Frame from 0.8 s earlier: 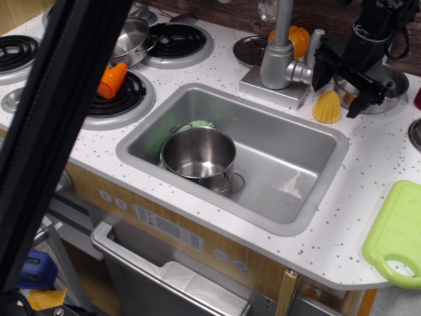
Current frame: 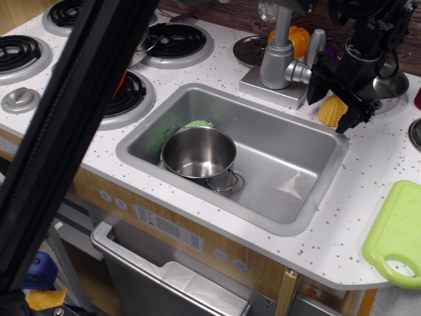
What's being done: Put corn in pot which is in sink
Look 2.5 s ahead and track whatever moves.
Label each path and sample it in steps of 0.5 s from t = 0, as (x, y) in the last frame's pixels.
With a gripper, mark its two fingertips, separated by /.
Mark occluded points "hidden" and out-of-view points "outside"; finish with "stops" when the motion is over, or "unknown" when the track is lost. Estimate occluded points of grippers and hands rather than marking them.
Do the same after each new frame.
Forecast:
yellow toy corn: (334, 111) (333, 110) (334, 111) (321, 111) (304, 115) (246, 116)
black robot gripper: (310, 103)/(339, 132) (312, 99)/(341, 127) (317, 106)/(343, 128) (305, 108)/(328, 128) (289, 111)/(312, 134) (232, 112)/(254, 135)

